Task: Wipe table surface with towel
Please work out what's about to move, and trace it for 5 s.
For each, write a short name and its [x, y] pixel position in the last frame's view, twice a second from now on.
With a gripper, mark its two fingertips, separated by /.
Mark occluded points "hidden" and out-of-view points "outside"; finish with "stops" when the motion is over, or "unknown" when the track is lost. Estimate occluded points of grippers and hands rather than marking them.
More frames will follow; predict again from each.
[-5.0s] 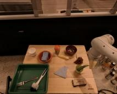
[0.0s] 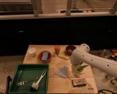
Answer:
grey-blue folded towel: [62, 72] [62, 72] [62, 72] [62, 72] [62, 72] [62, 72] [62, 72] [62, 72] [62, 72] [61, 72] [60, 71]
robot's right gripper: [73, 72]/[70, 59] [70, 72]/[67, 59] [69, 72]/[66, 60] [68, 72]/[66, 61] [68, 73]/[65, 62] [68, 74]/[66, 62] [68, 74]/[66, 63] [68, 75]/[65, 64] [67, 77]/[63, 65] [65, 77]/[61, 67] [63, 73]/[62, 70]

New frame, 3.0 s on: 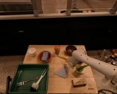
grey-blue folded towel: [62, 72] [62, 72] [62, 72] [61, 72] [60, 71] [61, 70] [63, 70] [63, 69] [61, 68] [57, 73] [63, 74]
robot's right gripper: [68, 74]/[66, 63] [68, 75]/[65, 64] [67, 77]/[63, 65] [65, 77]/[61, 67] [63, 73]/[62, 70] [63, 72]/[63, 71] [66, 71]/[66, 70] [67, 69]/[67, 68] [63, 68]/[63, 68] [61, 74]/[61, 73] [68, 75]/[67, 74]

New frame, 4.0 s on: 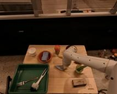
grey-blue folded towel: [61, 68] [57, 73] [63, 74] [65, 71] [61, 69] [58, 72] [61, 77] [66, 71] [63, 67] [59, 71] [59, 73]
robot's right gripper: [63, 68]/[63, 68] [61, 74]/[61, 73] [68, 75]/[67, 74] [70, 71]/[69, 70] [65, 68]/[64, 68] [61, 72]/[60, 71] [66, 77]/[66, 76] [70, 71]/[70, 70] [68, 67]/[68, 66] [61, 69]/[61, 69] [64, 76]/[63, 75]

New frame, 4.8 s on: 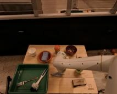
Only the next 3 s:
grey-blue folded towel: [57, 74] [62, 72] [65, 70] [61, 68] [58, 73] [62, 75] [65, 74]
robot's right gripper: [61, 74]/[61, 73] [68, 75]/[68, 74] [69, 68]/[69, 68] [64, 67]/[64, 66] [61, 73]/[60, 72] [66, 76]/[66, 75] [70, 71]/[69, 71]

